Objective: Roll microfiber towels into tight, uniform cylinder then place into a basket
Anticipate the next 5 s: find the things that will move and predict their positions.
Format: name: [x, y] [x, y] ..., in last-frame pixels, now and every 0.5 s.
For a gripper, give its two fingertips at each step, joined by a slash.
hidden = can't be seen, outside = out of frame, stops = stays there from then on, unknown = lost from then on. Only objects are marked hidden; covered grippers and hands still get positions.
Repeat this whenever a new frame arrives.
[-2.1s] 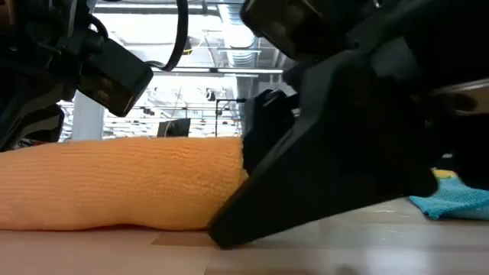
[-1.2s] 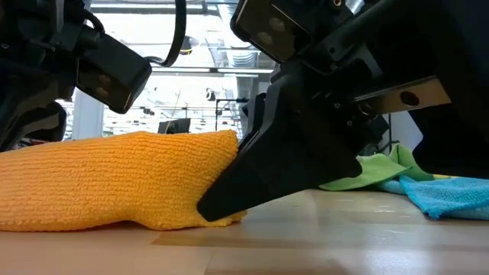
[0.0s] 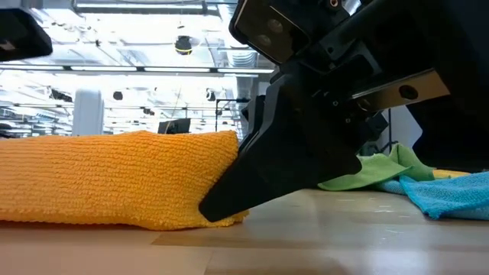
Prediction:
orange towel: [99, 181] [99, 182] [99, 181] [99, 181] [99, 181] [108, 175] [130, 160] [152, 146] [199, 113] [228, 111] [232, 131]
robot's left gripper: outside outside outside outside outside outside outside [38, 154]/[37, 154] [153, 100]/[153, 100] [192, 111]/[193, 111] [202, 124]/[202, 124]
robot's right gripper: [214, 220]/[213, 217] [215, 223]/[214, 221] [217, 225]/[215, 222] [218, 226]/[216, 224] [219, 228]/[217, 225] [219, 228]/[217, 226] [231, 220]/[228, 218] [255, 168]/[253, 167] [251, 104]/[250, 104] [256, 103]/[256, 103] [255, 127]/[255, 127]

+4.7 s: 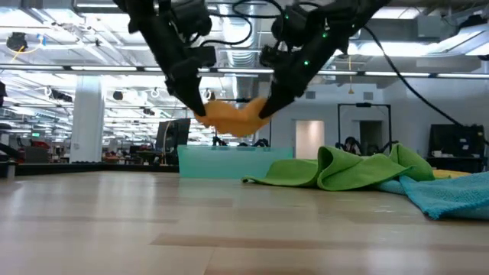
orange towel: [235, 118] [231, 139] [233, 153] [236, 160] [235, 161] stops
robot's left gripper: [202, 114]/[202, 114] [204, 138]/[204, 138] [201, 151]/[201, 151] [202, 158]/[203, 158] [202, 157]/[203, 157] [201, 157]/[205, 158] [204, 151]/[208, 152] [200, 138]/[204, 137] [213, 114]/[216, 112] [246, 113]/[248, 112] [256, 107]/[259, 105]
robot's right gripper: [257, 114]/[257, 114] [249, 134]/[250, 134] [258, 143]/[259, 143] [263, 158]/[264, 158] [261, 157]/[265, 157] [261, 155]/[267, 155] [258, 144]/[263, 145] [271, 137]/[274, 138] [299, 102]/[299, 104] [323, 95]/[324, 97] [332, 74]/[333, 75]

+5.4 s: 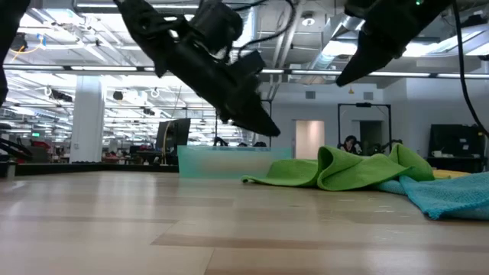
green towel: [348, 170] [348, 170] [329, 171] [321, 172] [319, 173] [317, 173] [268, 181] [201, 194] [168, 204] stops
blue towel: [454, 196] [454, 196] [452, 196] [452, 196] [452, 196] [452, 196] [450, 196] [440, 193] [432, 192] stops
robot's left gripper: [273, 131]/[277, 131] [273, 170]/[277, 172] [231, 185]/[234, 188] [184, 170]/[185, 175] [223, 156]/[227, 160] [209, 183]/[214, 188] [143, 205]/[146, 211] [21, 233]/[9, 243] outside outside outside
robot's right gripper: [333, 79]/[334, 80] [336, 81]/[336, 82] [339, 82]/[339, 84] [357, 71]/[357, 75] [362, 61]/[361, 66] [361, 62]/[360, 67] [362, 62]/[361, 67] [364, 98]/[363, 100] [355, 64]/[350, 71] outside outside

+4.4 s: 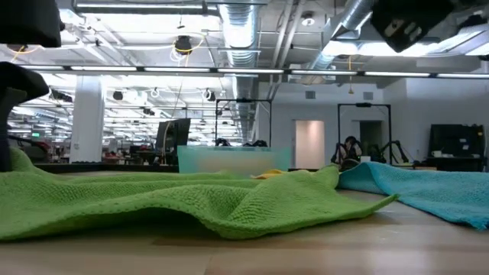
green towel: [167, 204] [167, 204] [167, 204] [166, 204] [165, 204] [164, 203] [168, 201] [182, 188] [185, 104] [194, 75] [208, 73]
robot's right gripper: outside/[376, 0] outside outside [378, 67]/[360, 73] [407, 183]/[354, 173] [390, 221]/[352, 207] [359, 215]/[354, 213] [377, 143]/[376, 143] outside outside outside

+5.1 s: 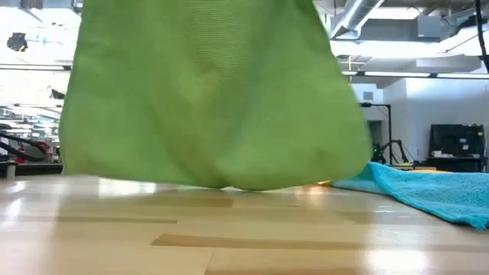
green towel: [210, 73] [200, 85] [187, 99] [193, 121] [190, 145] [173, 161] [165, 170] [163, 175] [162, 179] [164, 185] [164, 185]
robot's left gripper: outside outside [76, 33]/[76, 33] outside outside [34, 77]/[34, 77] [64, 116]/[64, 116] [63, 131]/[63, 131] [69, 128]/[68, 131] [85, 128]/[83, 135] [136, 127]/[137, 128]
robot's right gripper: outside outside outside [355, 77]/[355, 78] [352, 97]/[352, 97] [305, 124]/[305, 124] [297, 142]/[297, 142] [292, 144]/[292, 144] [286, 143]/[291, 141] [306, 143]/[309, 139] [331, 103]/[331, 101]

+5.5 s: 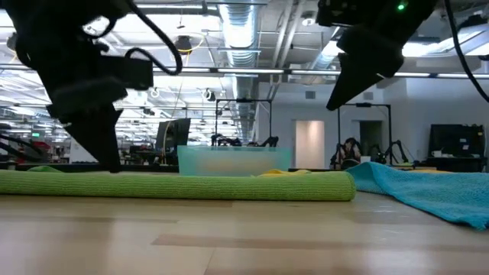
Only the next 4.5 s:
green towel: [164, 186] [164, 184] [164, 183] [164, 183] [163, 187] [160, 192] [142, 197] [134, 200] [134, 203] [176, 218]
robot's left gripper: [119, 170]/[119, 170] [131, 179]/[131, 179] [176, 159]/[176, 159] [220, 153]/[220, 153] [235, 194]/[235, 194] [151, 195]/[151, 195] [113, 138]/[112, 139] [95, 160]/[95, 160] [138, 186]/[138, 186] [208, 184]/[208, 184]

